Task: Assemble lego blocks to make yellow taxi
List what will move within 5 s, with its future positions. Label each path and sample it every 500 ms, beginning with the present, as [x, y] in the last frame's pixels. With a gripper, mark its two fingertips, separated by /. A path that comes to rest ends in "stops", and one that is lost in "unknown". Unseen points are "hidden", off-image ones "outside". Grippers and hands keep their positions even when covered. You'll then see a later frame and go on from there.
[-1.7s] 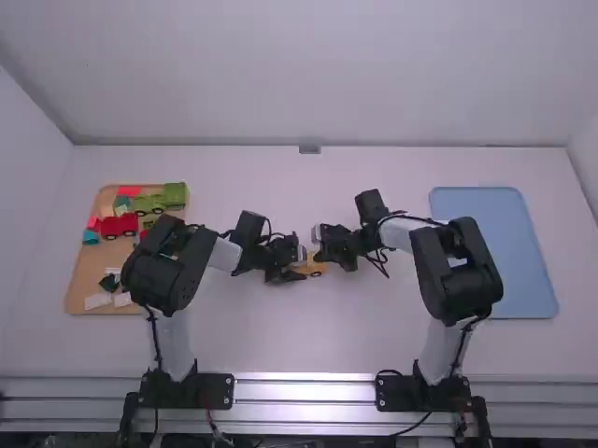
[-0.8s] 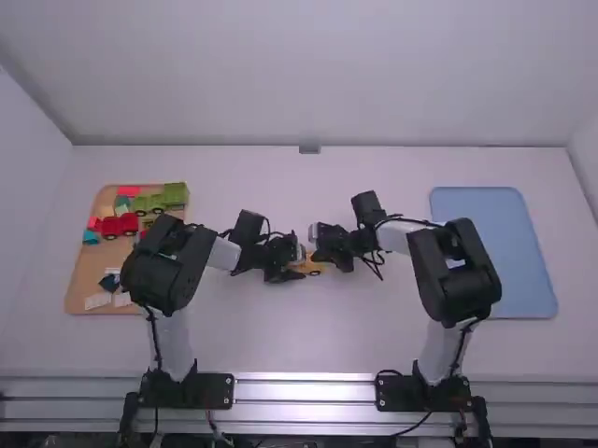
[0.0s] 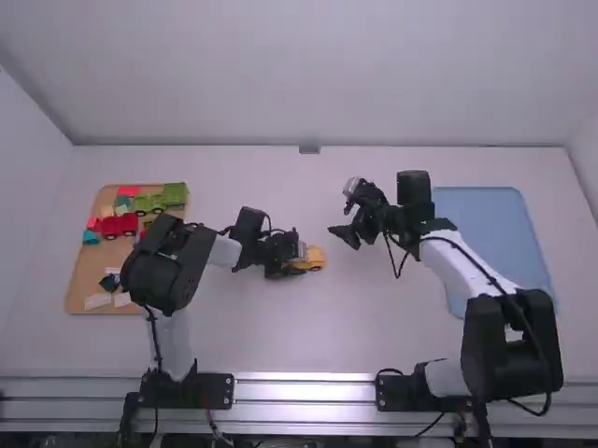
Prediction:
robot's left gripper: [304, 252]/[305, 272] [303, 242]/[304, 276] [275, 212]/[288, 245] [180, 208]/[225, 215] [88, 249]/[138, 222] [42, 267]/[80, 225] [82, 197]/[119, 173] [56, 196]/[96, 177] [84, 208]/[110, 198] [99, 214]/[115, 207] [100, 218]/[114, 212]
robot's right gripper: [329, 228]/[346, 196] [327, 230]/[354, 203] [332, 223]/[361, 196] [331, 215]/[361, 188] [331, 210]/[361, 182] [344, 204]/[376, 179] [343, 200]/[376, 176] [343, 199]/[377, 176] [340, 201]/[373, 178] [337, 202]/[370, 179] [335, 202]/[368, 179]

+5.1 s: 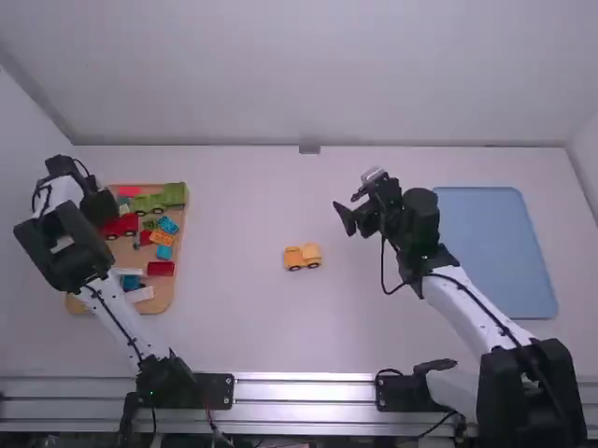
robot's left gripper: [102, 220]/[115, 214] [103, 218]/[115, 213] [98, 212]/[112, 207] [104, 215]/[113, 211] [100, 215]/[109, 210] [111, 226]/[120, 217] [213, 234]/[220, 226] [237, 241]/[241, 231] [242, 248]/[250, 240] [243, 248]/[247, 238] [258, 265]/[259, 255]

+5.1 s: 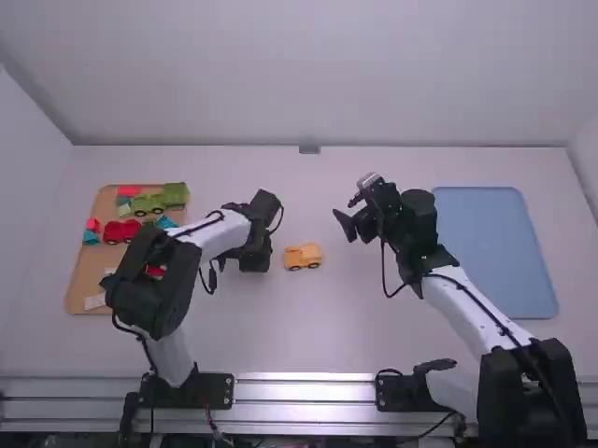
small yellow lego brick: hidden hidden [263, 260] [263, 260] [263, 260] [263, 260] [263, 260] [263, 260] [266, 260] [274, 251] [292, 250]
robot's left gripper: [260, 267]/[261, 257] [265, 265]/[265, 255] [262, 273]/[262, 251] [249, 228]/[266, 199] [226, 185]/[263, 195] [247, 187]/[260, 221] [255, 227]/[264, 260] [261, 250]/[267, 275] [264, 258]/[265, 266] [269, 250]/[271, 260] [288, 247]/[290, 257]
robot's right gripper: [334, 210]/[365, 186] [334, 211]/[365, 186] [333, 210]/[365, 185] [331, 210]/[361, 184] [329, 208]/[359, 180] [331, 226]/[351, 190] [325, 253]/[335, 211] [321, 254]/[328, 214] [322, 254]/[328, 215] [323, 263]/[329, 226] [313, 262]/[314, 228]

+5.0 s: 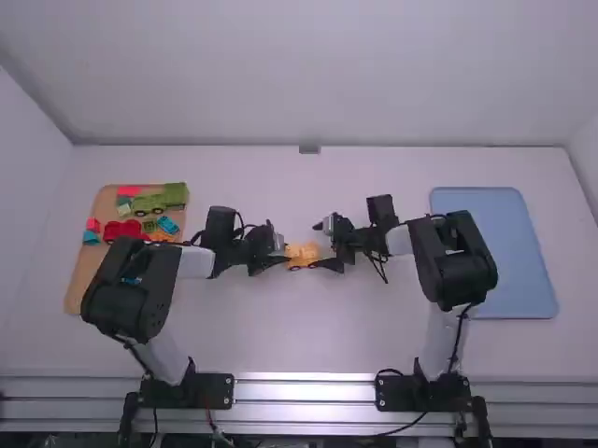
robot's left gripper: [288, 247]/[290, 257] [287, 250]/[289, 259] [288, 250]/[290, 259] [290, 252]/[291, 261] [294, 252]/[295, 262] [296, 254]/[297, 264] [295, 255]/[295, 264] [294, 253]/[295, 263] [294, 246]/[297, 272] [295, 246]/[295, 246] [302, 257]/[302, 257]
robot's right gripper: [313, 262]/[314, 228] [309, 272]/[304, 238] [310, 270]/[307, 237] [304, 268]/[302, 248] stops

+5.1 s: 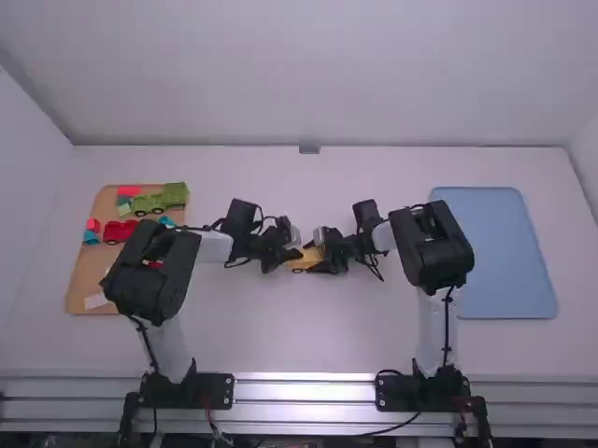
robot's left gripper: [302, 257]/[302, 257] [294, 231]/[296, 238] [251, 165]/[273, 194] [204, 177]/[242, 185] [119, 222]/[166, 200] [106, 204]/[153, 182] [124, 195]/[166, 174] [141, 209]/[170, 189] [154, 236]/[167, 222] [160, 244]/[171, 232] [163, 250]/[173, 240]
robot's right gripper: [306, 268]/[304, 249] [305, 268]/[303, 249] [308, 272]/[308, 241] [327, 252]/[333, 217] [327, 244]/[333, 207] [322, 227]/[326, 186] [321, 202]/[323, 162] [321, 201]/[324, 162] [324, 199]/[328, 160] stops

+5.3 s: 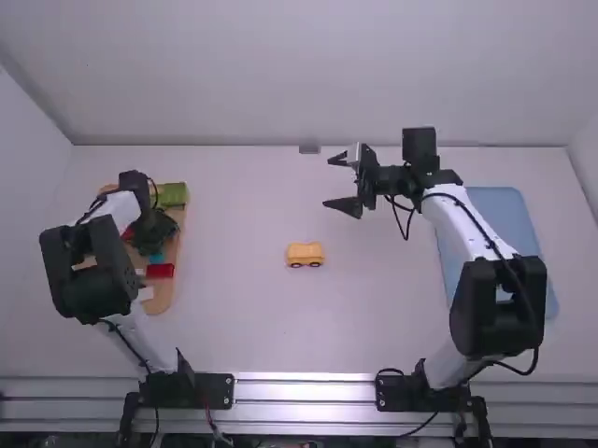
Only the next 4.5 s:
robot's left gripper: [161, 251]/[170, 241] [161, 248]/[177, 234] [161, 249]/[175, 237] [160, 248]/[174, 237] [162, 248]/[174, 239] [162, 246]/[171, 239] [183, 192]/[193, 189] [272, 190]/[279, 197] [288, 195]/[293, 204] [288, 193]/[293, 202]
robot's right gripper: [324, 202]/[329, 163] [324, 202]/[329, 162] [324, 202]/[329, 163] [324, 202]/[329, 162] [324, 202]/[329, 162] [324, 202]/[329, 163] [312, 192]/[318, 154] [301, 201]/[295, 168] [287, 204]/[279, 182] [287, 197]/[283, 186]

